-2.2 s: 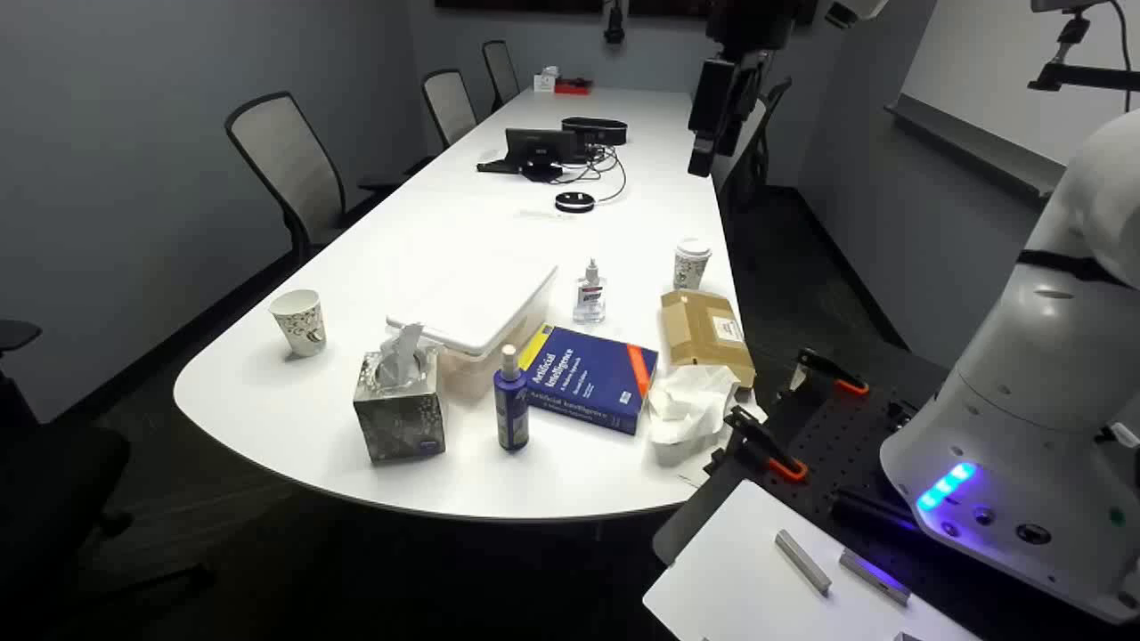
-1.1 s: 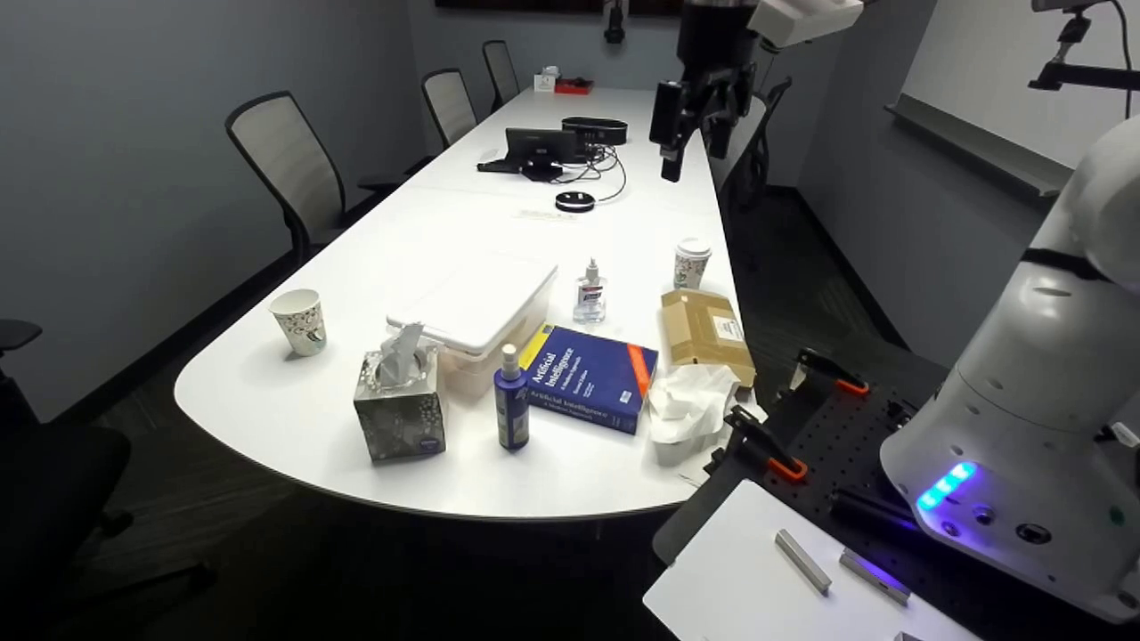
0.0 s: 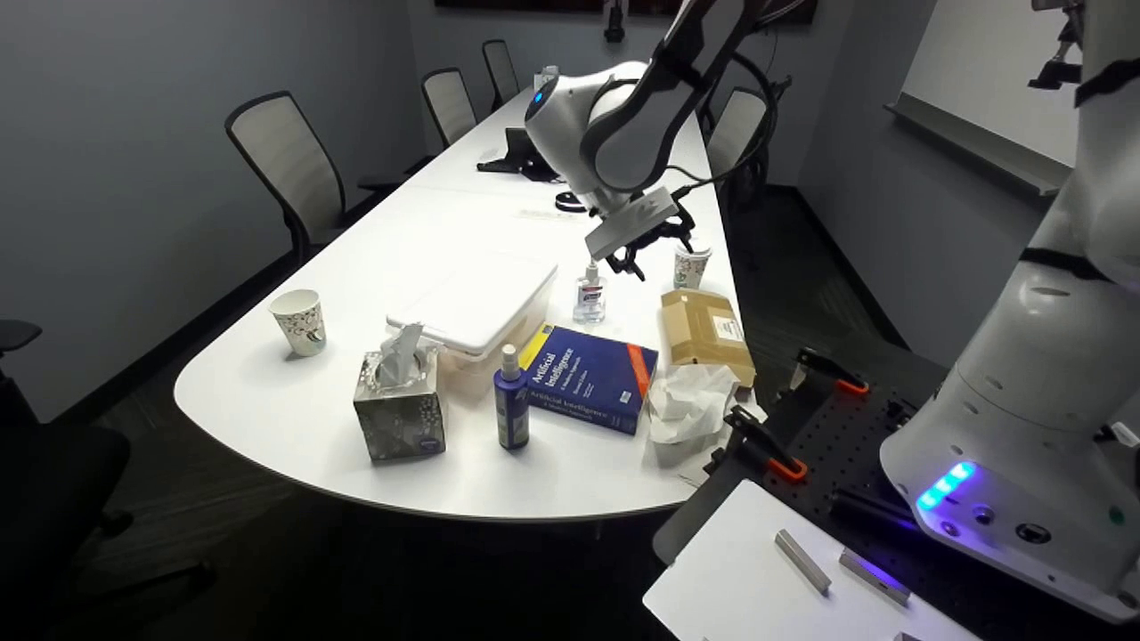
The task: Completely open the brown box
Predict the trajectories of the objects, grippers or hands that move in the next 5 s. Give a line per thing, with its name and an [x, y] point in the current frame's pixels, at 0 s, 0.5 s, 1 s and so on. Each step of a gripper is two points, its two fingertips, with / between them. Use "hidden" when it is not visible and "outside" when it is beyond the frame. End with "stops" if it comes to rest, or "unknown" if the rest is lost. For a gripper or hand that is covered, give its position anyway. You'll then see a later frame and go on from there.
gripper: [687, 251]/[643, 277] [686, 296]/[648, 321] [686, 308]/[651, 330] [694, 315]/[661, 336] [700, 325]/[667, 345] [699, 334]/[677, 348] [687, 335]/[682, 338] [681, 315]/[680, 316] [685, 297]/[684, 297] [695, 297]/[694, 297] [709, 284]/[707, 284]

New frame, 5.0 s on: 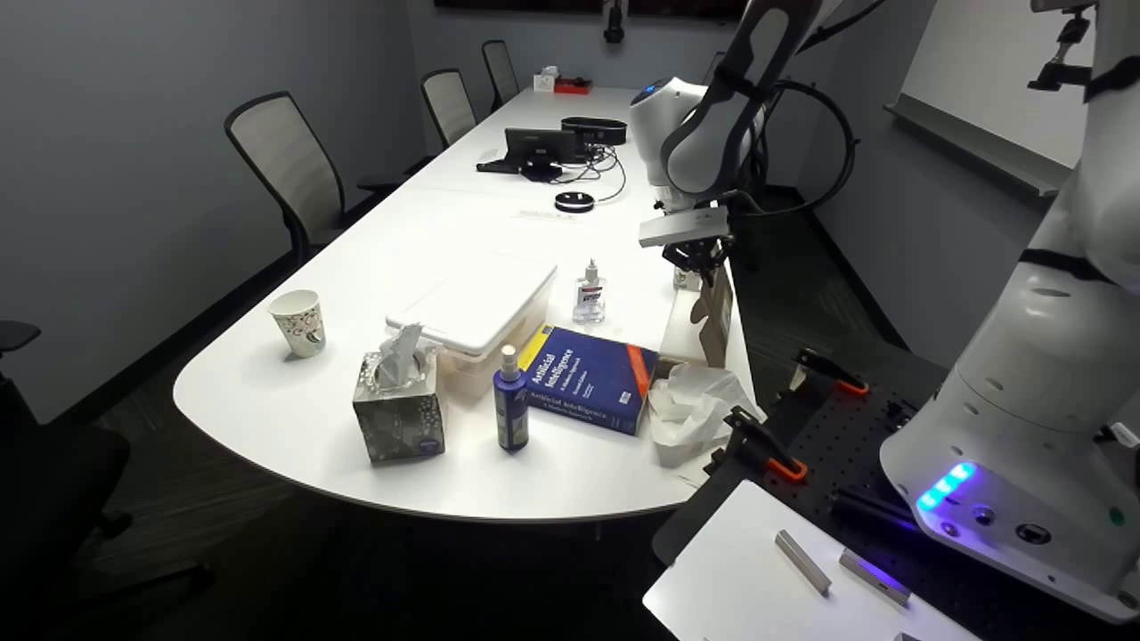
gripper: [709, 284]/[707, 284] [722, 283]/[721, 283] [732, 286]/[730, 286] [743, 281]/[741, 281] [739, 280]/[738, 279] [748, 286]/[746, 286] [755, 284]/[753, 283] [754, 279]/[752, 278] [752, 274]/[750, 274] [759, 276]/[742, 269] [769, 276]/[727, 259]

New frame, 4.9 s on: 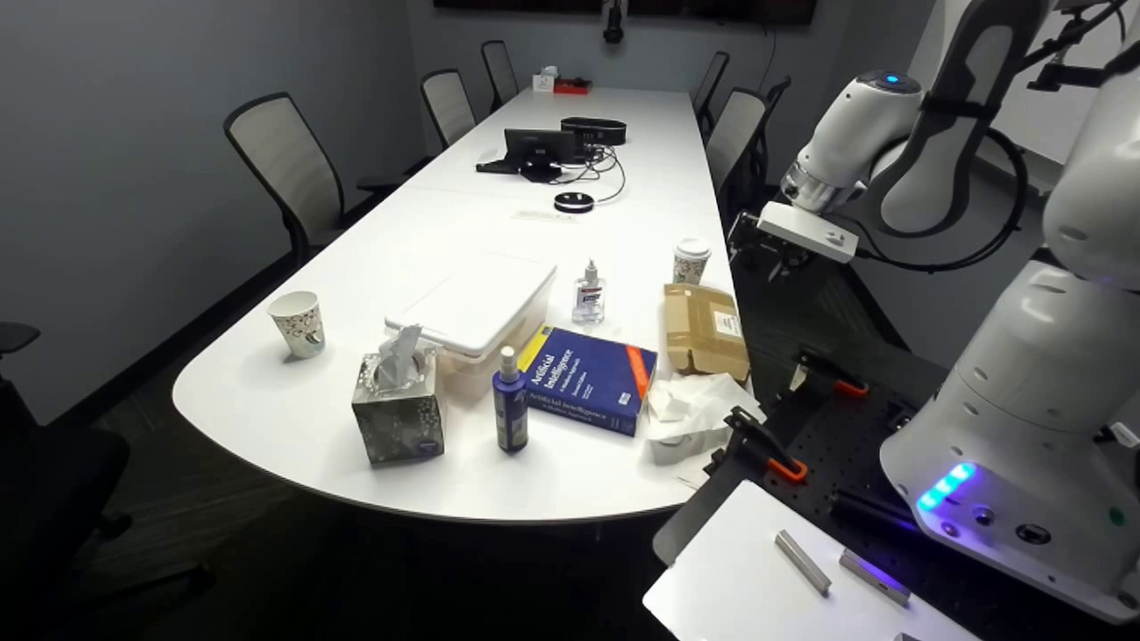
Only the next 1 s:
gripper: [768, 276]/[733, 262] [761, 285]/[713, 272] [733, 315]/[681, 309]

